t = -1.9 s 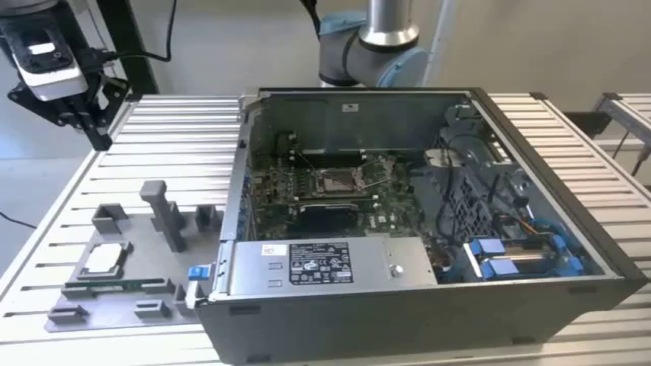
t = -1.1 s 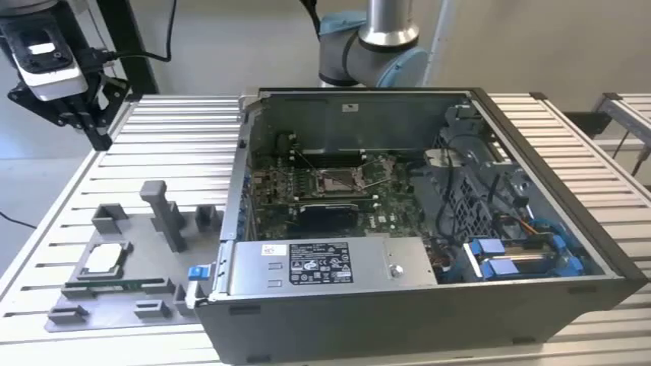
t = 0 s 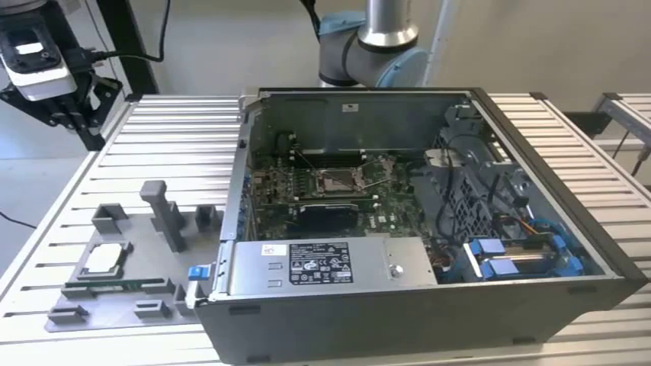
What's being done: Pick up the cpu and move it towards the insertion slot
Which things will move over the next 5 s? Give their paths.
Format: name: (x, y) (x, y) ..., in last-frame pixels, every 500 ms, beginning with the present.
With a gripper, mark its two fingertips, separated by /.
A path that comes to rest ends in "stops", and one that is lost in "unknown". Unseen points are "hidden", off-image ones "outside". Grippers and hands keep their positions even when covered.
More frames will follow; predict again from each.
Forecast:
gripper: (92, 140)/(92, 140) (82, 142)/(82, 142) (76, 153)/(76, 153) (67, 159)/(67, 159) (62, 161)/(62, 161) (66, 160)/(56, 160) (93, 154)/(19, 154) (93, 154)/(18, 154) (92, 154)/(18, 154) (95, 158)/(21, 159) (97, 163)/(25, 164)

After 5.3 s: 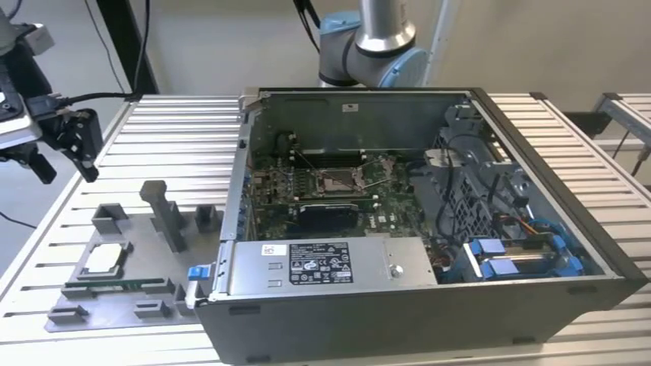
gripper: (99, 166)/(27, 167) (101, 171)/(31, 172) (102, 172)/(31, 173) (103, 176)/(34, 177) (106, 181)/(37, 182) (108, 186)/(40, 187) (108, 194)/(41, 195) (108, 203)/(41, 204) (110, 209)/(43, 211) (111, 214)/(45, 216) (114, 219)/(49, 220)

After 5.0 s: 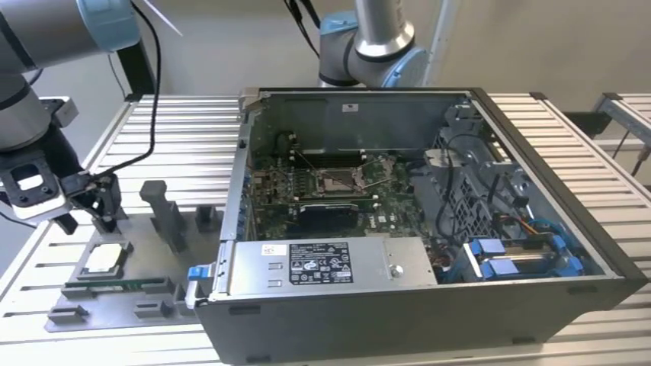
gripper: (114, 219)/(49, 220) (118, 222)/(54, 224) (119, 229)/(56, 231) (120, 234)/(57, 237) (120, 238)/(58, 240) (121, 241)/(59, 244) (122, 243)/(60, 245) stops

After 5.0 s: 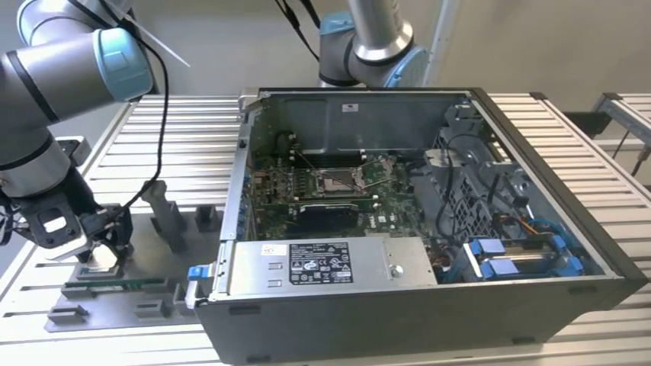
silver square CPU: (104, 258) (104, 258) (104, 258) (102, 255) (97, 248) (88, 240) (80, 231) (72, 222) (65, 212) (53, 200) (44, 189)
gripper: (124, 246)/(62, 250) (124, 246)/(62, 250) (120, 247)/(67, 250) (97, 252)/(97, 252) (91, 244)/(91, 244) (85, 235)/(85, 235) (79, 226)/(79, 226) (72, 216)/(72, 216) (64, 205)/(64, 205) (56, 194)/(56, 194) (48, 182)/(48, 182)

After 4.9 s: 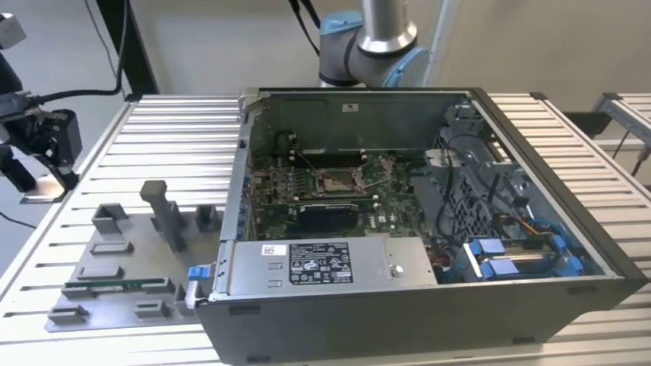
silver square CPU: (44, 189) (37, 181) (29, 171) (32, 167) (41, 165) (54, 164) (68, 163) (84, 162) (100, 161) (117, 160) (135, 159)
gripper: (50, 184)/(50, 184) (42, 173)/(42, 173) (36, 163)/(36, 163) (35, 159)/(35, 159) (46, 158)/(46, 158) (58, 158)/(58, 158) (72, 157)/(72, 157) (89, 157)/(89, 157) (107, 157)/(107, 157) (123, 156)/(123, 156) (139, 156)/(139, 156)

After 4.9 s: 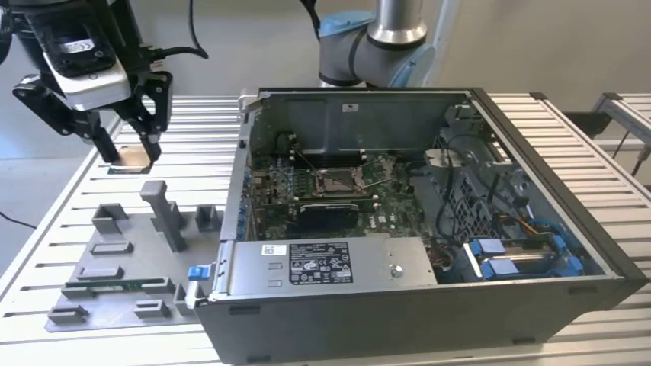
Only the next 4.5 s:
silver square CPU: (132, 160) (145, 159) (159, 158) (174, 158) (190, 156) (205, 156) (224, 155) (242, 153) (258, 151) (274, 147)
gripper: (136, 156)/(136, 156) (151, 156)/(151, 156) (166, 155)/(166, 155) (182, 155)/(182, 155) (198, 155)/(198, 155) (213, 155)/(213, 155) (228, 154)/(228, 154) (245, 154)/(245, 154) (262, 152)/(262, 152) (277, 149)/(277, 149)

